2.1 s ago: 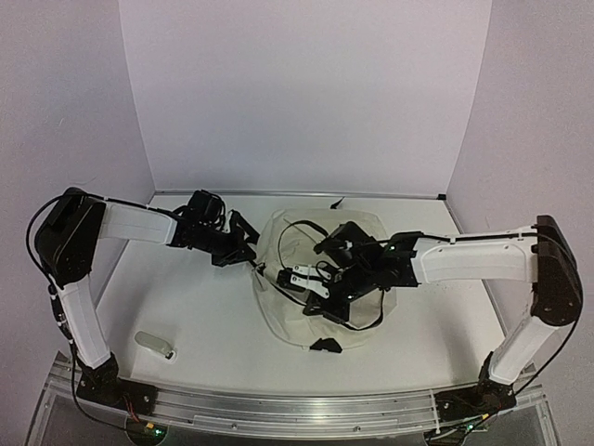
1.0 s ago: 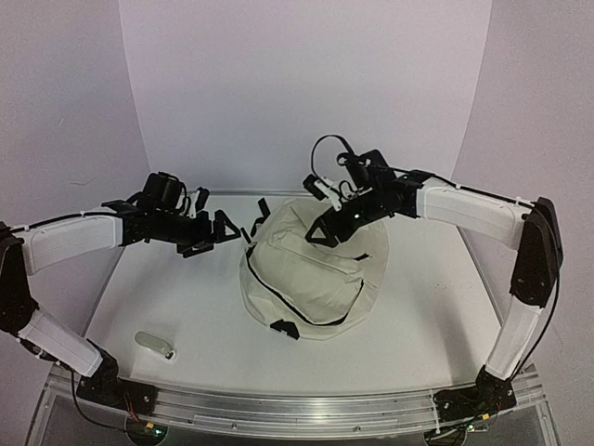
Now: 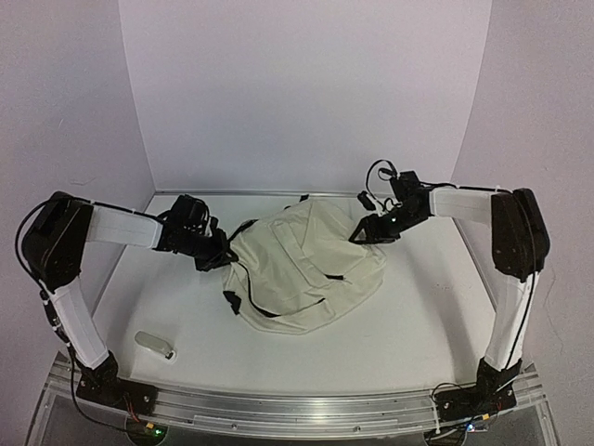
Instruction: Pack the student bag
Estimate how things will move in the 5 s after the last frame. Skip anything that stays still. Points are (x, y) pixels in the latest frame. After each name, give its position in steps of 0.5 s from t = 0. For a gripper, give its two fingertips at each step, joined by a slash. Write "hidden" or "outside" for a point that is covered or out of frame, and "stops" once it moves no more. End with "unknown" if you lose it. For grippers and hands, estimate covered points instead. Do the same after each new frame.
beige backpack: (303, 267) (288, 274) (286, 281) (285, 283) (285, 283) (285, 283) (286, 280) (294, 270) stops
left gripper: (236, 260)/(239, 257) (242, 245)/(247, 240) (221, 274)/(232, 264) (212, 285)/(225, 272) (211, 284)/(224, 271) (214, 283)/(220, 277) (214, 286)/(216, 283) (218, 283)/(222, 279) (236, 243)/(257, 233) (266, 246)/(281, 240) (264, 249)/(270, 245)
right gripper: (349, 241)/(364, 243) (312, 284)/(329, 283) (273, 280)/(290, 282) (246, 286)/(262, 291) (241, 289)/(251, 295) (245, 282)/(252, 288) (275, 255)/(280, 260) (301, 234)/(306, 238) (299, 230)/(303, 234) stops

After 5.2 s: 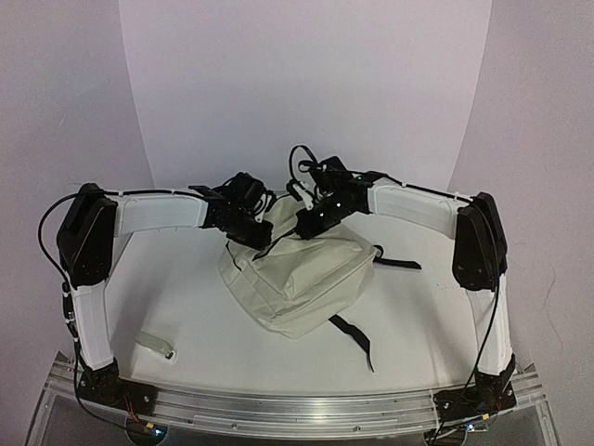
left gripper: (263, 250)/(266, 247) (261, 251)/(265, 248) (271, 256)/(275, 253) (250, 271)/(262, 267) (175, 314)/(217, 321) (153, 336)/(193, 355) (151, 338)/(183, 357) (154, 320)/(190, 335) (124, 336)/(156, 325) (133, 358)/(159, 334) (148, 356)/(166, 340)
right gripper: (296, 231)/(301, 236) (309, 223)/(314, 228) (303, 219)/(308, 223) (309, 226)/(317, 229) (304, 225)/(326, 227) (304, 231)/(325, 232) stops

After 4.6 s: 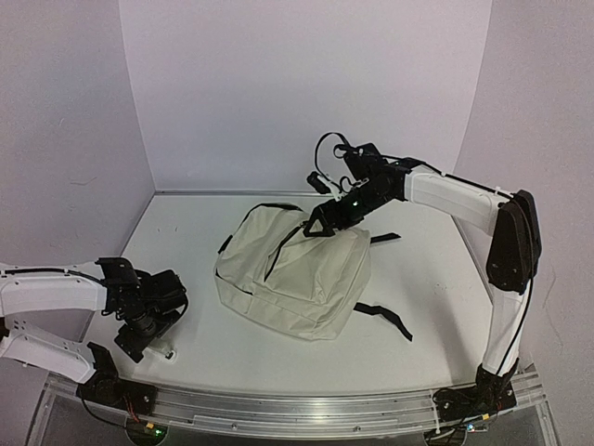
beige backpack: (293, 272) (293, 272) (293, 272) (293, 272) (293, 272) (293, 272) (293, 272) (293, 272) (293, 272) (295, 272) (315, 274)
white stapler: (155, 346) (162, 343) (180, 321) (183, 316) (187, 310) (196, 304) (193, 306) (189, 305) (192, 273) (200, 238) (207, 236)
left gripper: (136, 362)/(162, 336) (150, 355)/(167, 341) (160, 333)/(182, 316) (167, 329)/(188, 313) (176, 324)/(196, 309) (189, 319)/(209, 302) (186, 318)/(206, 308) (182, 315)/(201, 311) (184, 289)/(204, 283) (193, 261)/(212, 253) (200, 259)/(218, 252)
right gripper: (303, 234)/(325, 235) (303, 234)/(325, 235) (304, 235)/(326, 236) (305, 236)/(326, 237) (306, 238)/(327, 238) (307, 243)/(329, 243) (308, 244)/(329, 244) (308, 245)/(330, 245) (299, 259)/(319, 258) (292, 277)/(310, 278) (333, 269)/(348, 271)

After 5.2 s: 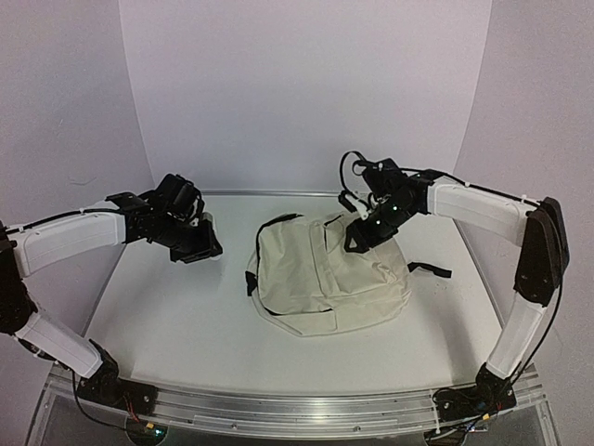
white stapler: (212, 236) (211, 232) (211, 230) (217, 227) (275, 235) (320, 246) (336, 252) (335, 256) (335, 259) (335, 261) (337, 264)
left gripper: (205, 258)/(223, 252) (204, 255)/(222, 248) (205, 254)/(223, 246) (213, 250)/(230, 242) (271, 256)/(284, 250) (317, 266)/(327, 260) (337, 270)/(346, 264) (335, 265)/(344, 259) (319, 270)/(331, 262) (329, 271)/(332, 267) (323, 277)/(331, 272)
right gripper: (344, 249)/(357, 252) (328, 260)/(337, 265) (321, 268)/(327, 272) (332, 256)/(337, 261) (337, 246)/(342, 249) (339, 243)/(344, 246) (342, 246)/(347, 248) (341, 245)/(345, 247) (340, 244)/(344, 247) (339, 245)/(344, 248) (334, 252)/(339, 255)

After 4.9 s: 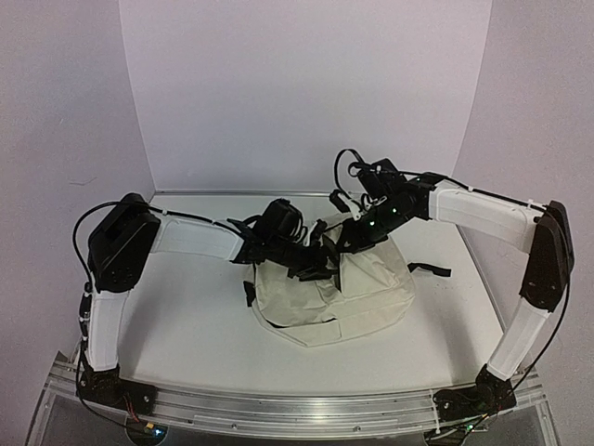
beige backpack: (329, 280) (325, 284) (311, 284) stops
left gripper: (335, 274)/(339, 270) (276, 287)/(301, 277) (247, 283)/(261, 276) (252, 246)/(268, 239) (282, 223)/(299, 220) (285, 231)/(307, 226) (297, 249)/(317, 245) (303, 247)/(321, 244) (305, 250)/(318, 247) (308, 253)/(315, 250) (309, 256)/(313, 253)
right gripper: (337, 248)/(342, 251) (322, 267)/(328, 269) (296, 275)/(309, 275) (317, 225)/(336, 228) (324, 229)/(340, 232) (337, 222)/(352, 225) (334, 225)/(350, 227) (330, 224)/(346, 226) (324, 225)/(340, 227) (318, 227)/(333, 228) (314, 228)/(328, 229)

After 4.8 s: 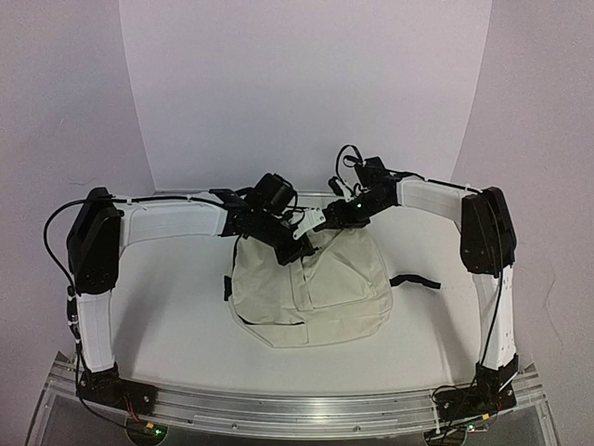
beige backpack: (310, 285) (311, 289) (311, 296) (311, 296) (308, 297) (305, 295) (305, 290) stops
left gripper: (310, 255)/(314, 252) (308, 258)/(312, 256) (307, 279)/(311, 276) (305, 277)/(309, 274) (305, 277)/(309, 275) (308, 283)/(312, 280) (318, 304)/(322, 301) (321, 322)/(324, 319) (317, 325)/(329, 320) (289, 269)/(308, 259) (267, 229)/(282, 224)
right gripper: (315, 228)/(329, 229) (312, 230)/(327, 230) (309, 226)/(328, 227) (296, 241)/(311, 248) (298, 246)/(307, 251) (298, 248)/(303, 251) (295, 243)/(300, 245) (293, 242)/(298, 243) (290, 236)/(304, 239) (328, 215)/(355, 220) (362, 282)/(383, 283)

